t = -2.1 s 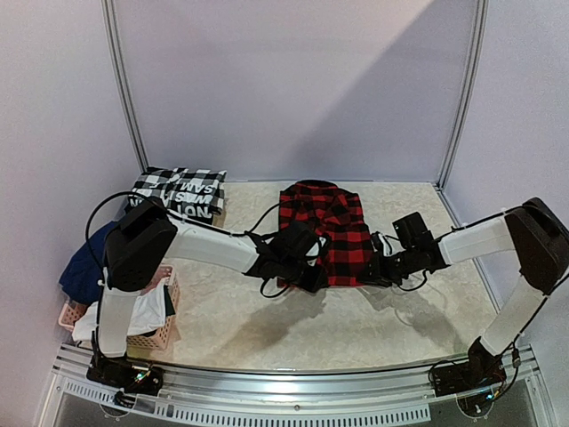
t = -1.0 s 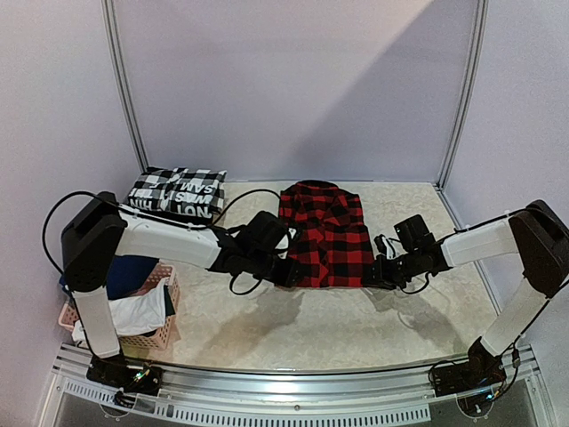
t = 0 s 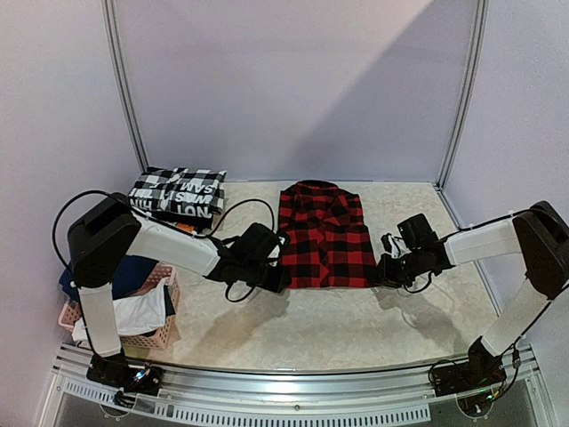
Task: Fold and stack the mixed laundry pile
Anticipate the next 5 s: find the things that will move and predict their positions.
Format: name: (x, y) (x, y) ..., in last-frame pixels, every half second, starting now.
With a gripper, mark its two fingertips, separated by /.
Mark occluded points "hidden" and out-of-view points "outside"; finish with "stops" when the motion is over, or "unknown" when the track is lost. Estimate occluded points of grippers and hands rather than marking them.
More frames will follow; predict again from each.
red and black plaid shirt: (325, 237) (325, 237) (325, 237) (324, 238) (322, 246) (322, 256) (322, 256) (322, 256) (322, 256) (322, 257) (318, 286)
robot's left gripper: (281, 279)/(290, 282) (268, 281)/(280, 286) (259, 277)/(279, 287) (274, 282)/(280, 285) (273, 293)/(273, 293) (250, 303)/(269, 317) (310, 304)/(314, 329) (320, 303)/(317, 324) (321, 296)/(319, 309) (321, 305)/(321, 306) (313, 337)/(313, 338)
robot's right gripper: (370, 280)/(374, 281) (380, 281)/(388, 283) (370, 276)/(386, 283) (370, 279)/(374, 281) (374, 287)/(375, 287) (389, 283)/(398, 288) (392, 286)/(402, 291) (395, 285)/(404, 290) (396, 285)/(405, 290) (395, 285)/(405, 290) (387, 282)/(395, 286)

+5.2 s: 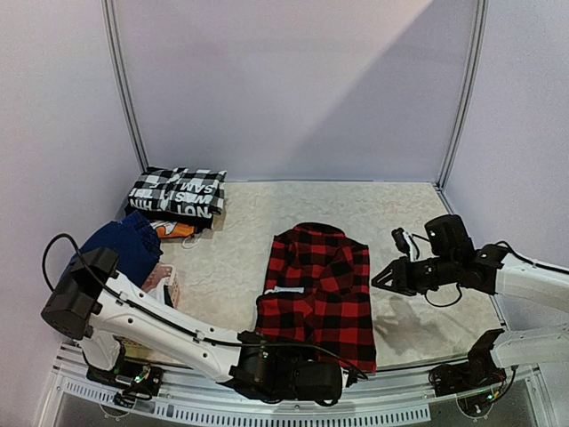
red and black plaid shirt: (317, 300) (318, 315) (318, 326) (318, 318) (324, 316) (328, 316) (329, 314) (330, 312) stops
robot's left gripper: (310, 357)/(309, 357) (308, 369)/(308, 370) (307, 369)/(307, 370) (315, 335)/(315, 336) (323, 295)/(323, 296) (333, 282)/(333, 282) (338, 273)/(338, 274) (342, 271)/(342, 272) (348, 256)/(345, 275) (333, 212)/(341, 231) (318, 242)/(324, 250)
robot's right gripper: (372, 283)/(378, 285) (334, 307)/(337, 307) (316, 331)/(318, 331) (316, 340)/(317, 340) (316, 336)/(317, 336) (348, 307)/(351, 306) (391, 290)/(396, 289) (404, 285)/(409, 284) (415, 275)/(420, 275) (383, 276)/(387, 277) (368, 283)/(371, 284)

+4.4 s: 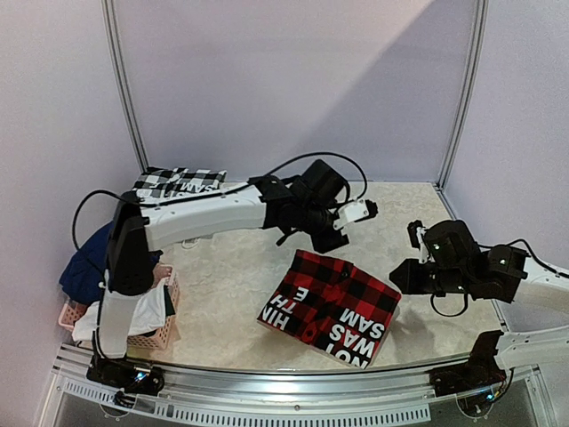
robot's left gripper: (338, 222)/(344, 244) (321, 237)/(327, 246) (316, 253)/(322, 259) (313, 256)/(318, 261) (314, 259)/(321, 265) (313, 221)/(327, 232) (314, 262)/(322, 268) (308, 274)/(315, 280) (289, 285)/(298, 290) (275, 266)/(291, 274) (249, 272)/(275, 284)
robot's right gripper: (390, 276)/(395, 276) (367, 283)/(371, 283) (370, 282)/(373, 282) (370, 287)/(372, 287) (373, 290)/(375, 290) (351, 269)/(354, 270) (355, 294)/(358, 294) (369, 299)/(371, 299) (367, 282)/(369, 282) (361, 269)/(365, 269) (381, 285)/(383, 286)

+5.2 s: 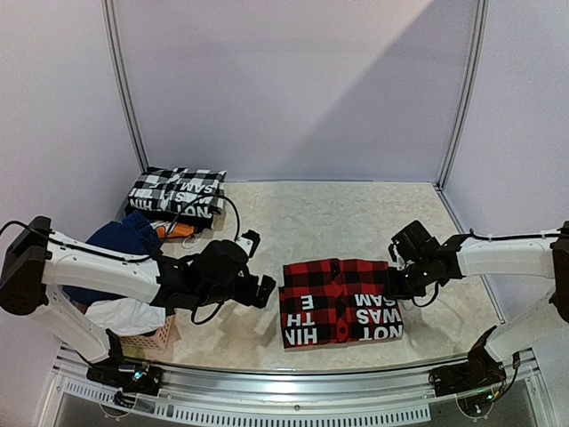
red and black plaid shirt: (340, 302) (340, 302) (340, 302) (340, 302) (340, 302) (340, 302) (340, 302) (340, 301) (328, 293) (301, 274) (273, 249)
robot's left gripper: (242, 272)/(275, 285) (247, 281)/(278, 289) (253, 288)/(281, 285) (260, 294)/(281, 289) (274, 297)/(292, 292) (284, 296)/(299, 292) (292, 295)/(297, 293) (296, 292)/(297, 292) (289, 273)/(290, 273) (270, 251)/(271, 252) (248, 221)/(249, 221)
robot's right gripper: (384, 293)/(387, 293) (385, 297)/(387, 297) (389, 292)/(392, 292) (343, 276)/(358, 276) (336, 288)/(352, 287) (337, 291)/(353, 290) (336, 291)/(351, 290) (338, 290)/(355, 290) (368, 269)/(392, 270) (378, 269)/(408, 270) (379, 273)/(409, 273)

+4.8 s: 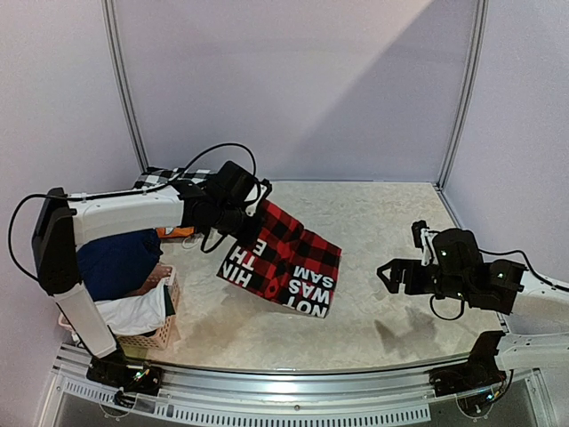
red and black plaid shirt: (283, 261) (253, 226) (234, 199) (217, 177) (205, 164) (192, 162) (186, 168) (183, 173) (180, 175) (177, 176) (175, 177)
robot's left gripper: (255, 229)/(256, 230) (238, 192)/(239, 192) (227, 172)/(228, 173) (212, 143)/(213, 144) (198, 127)/(199, 127) (177, 126)/(178, 127) (169, 142)/(170, 143) (158, 145)/(159, 145) (153, 159)/(154, 159) (147, 162)/(148, 162) (141, 165)/(146, 165)
robot's right gripper: (378, 271)/(408, 272) (379, 273)/(409, 273) (379, 276)/(409, 275) (379, 277)/(409, 276) (379, 279)/(409, 278) (378, 280)/(408, 279) (376, 284)/(407, 282) stops

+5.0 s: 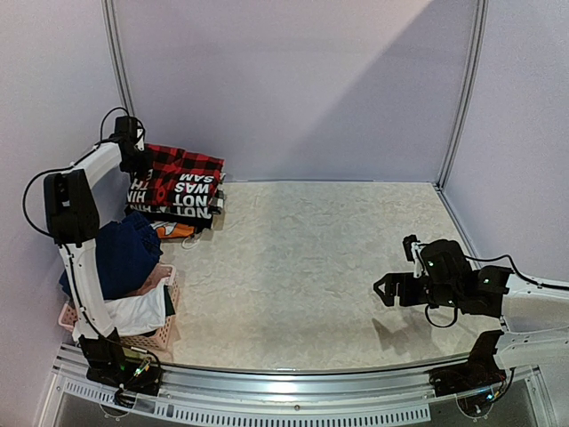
robot's left gripper: (142, 165)/(146, 165) (119, 167)/(146, 163) (136, 149)/(151, 144) (158, 172)/(169, 166) (151, 169)/(164, 161) (131, 126)/(151, 115) (137, 163)/(163, 160) (151, 233)/(174, 236) (149, 283)/(166, 286) (148, 297)/(162, 298) (154, 296)/(154, 296)
robot's right gripper: (375, 287)/(405, 284) (375, 287)/(405, 284) (374, 287)/(405, 285) (373, 291)/(404, 288) (372, 294)/(404, 291) (372, 294)/(403, 290) (368, 292)/(399, 289) (366, 292)/(396, 289) stops

